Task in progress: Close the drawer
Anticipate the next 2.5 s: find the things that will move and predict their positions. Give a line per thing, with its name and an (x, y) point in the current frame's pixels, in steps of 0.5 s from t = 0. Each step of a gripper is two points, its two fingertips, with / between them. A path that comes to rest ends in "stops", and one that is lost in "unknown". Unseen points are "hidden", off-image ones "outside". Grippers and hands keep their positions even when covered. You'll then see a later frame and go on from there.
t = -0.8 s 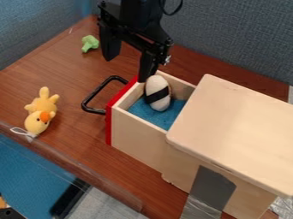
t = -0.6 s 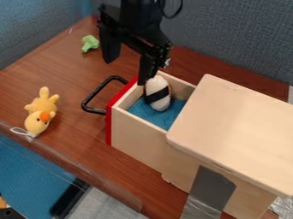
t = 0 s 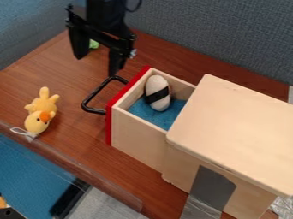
wooden drawer with red front and black handle: (146, 117) (146, 117) (146, 117) (150, 119) (173, 129) (198, 142)
white sushi toy with black band: (157, 93) (157, 93) (157, 93) (161, 95) (174, 100) hidden
black robot gripper: (80, 59)/(112, 76) (72, 81)/(102, 92) (78, 90)/(102, 99) (88, 99)/(105, 105) (114, 111)/(121, 113) (138, 122)/(145, 124)

